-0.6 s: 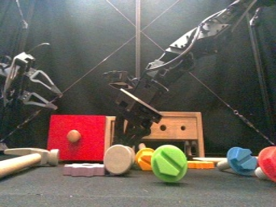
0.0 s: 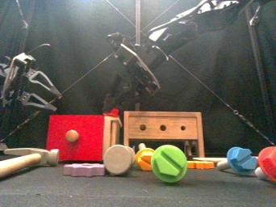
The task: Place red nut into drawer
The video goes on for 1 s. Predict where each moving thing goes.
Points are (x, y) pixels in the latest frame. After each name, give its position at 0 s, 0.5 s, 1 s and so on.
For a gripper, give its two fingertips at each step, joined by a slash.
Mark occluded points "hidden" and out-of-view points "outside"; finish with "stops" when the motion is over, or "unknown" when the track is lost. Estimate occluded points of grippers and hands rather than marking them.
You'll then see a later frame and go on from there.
red nut: (112, 113) (80, 104) (77, 109)
right gripper: (106, 111)/(115, 112) (74, 102)/(84, 104) (71, 107)/(82, 109)

